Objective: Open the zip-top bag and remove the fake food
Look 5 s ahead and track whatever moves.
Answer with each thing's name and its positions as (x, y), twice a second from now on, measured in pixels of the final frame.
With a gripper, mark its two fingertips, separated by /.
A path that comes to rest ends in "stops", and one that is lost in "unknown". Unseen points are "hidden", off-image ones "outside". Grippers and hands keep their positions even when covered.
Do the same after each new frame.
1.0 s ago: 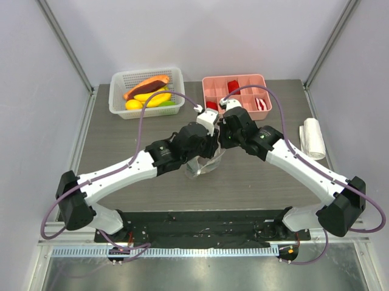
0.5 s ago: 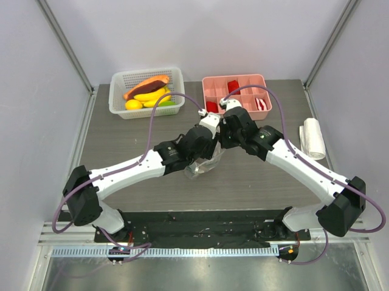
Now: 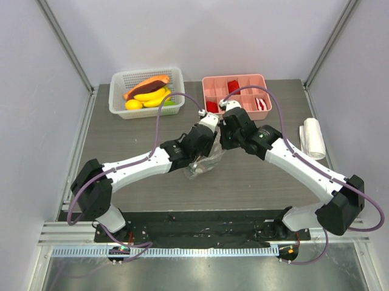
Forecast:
clear polka-dot zip-top bag: (203, 154) (202, 152) (204, 152) (201, 145) (206, 147) (203, 148) (202, 149) (199, 149) (195, 147) (210, 144) (210, 147)
fake green onion: (201, 163) (201, 163) (204, 155) (201, 138) (198, 140) (198, 149) (199, 150) (203, 145) (209, 130) (208, 128) (182, 112)
robot's left gripper: (201, 141)/(209, 144) (202, 144)/(203, 144) (207, 124)/(207, 124) (201, 99)/(201, 99) (179, 110)/(179, 110) (188, 127)/(188, 127) (190, 129)/(191, 129) (195, 127)/(195, 127) (194, 86)/(194, 86) (203, 87)/(203, 87) (143, 42)/(144, 42)
robot's right gripper: (221, 141)/(221, 141) (221, 141)/(221, 141) (219, 139)/(220, 139) (224, 135)/(224, 135) (228, 136)/(230, 135) (216, 137)/(229, 136) (214, 131)/(227, 130) (219, 130)/(219, 130) (225, 126)/(225, 126) (230, 127)/(230, 127) (233, 131)/(233, 131)

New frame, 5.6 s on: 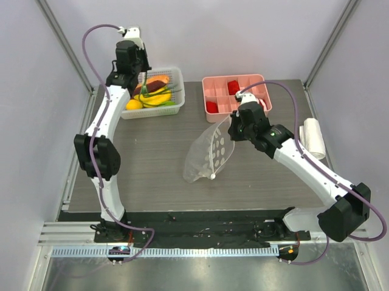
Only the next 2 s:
clear polka-dot zip-top bag: (210, 152) (207, 155) (203, 157) (194, 158) (191, 159)
robot's left gripper: (146, 58)/(146, 58) (134, 70)/(134, 70) (125, 76)/(144, 72) (150, 100)/(170, 94) (161, 151)/(178, 149)
robot's right gripper: (230, 131)/(230, 131) (227, 133)/(227, 133) (221, 133)/(221, 133) (220, 136)/(233, 135) (238, 140)/(261, 141)

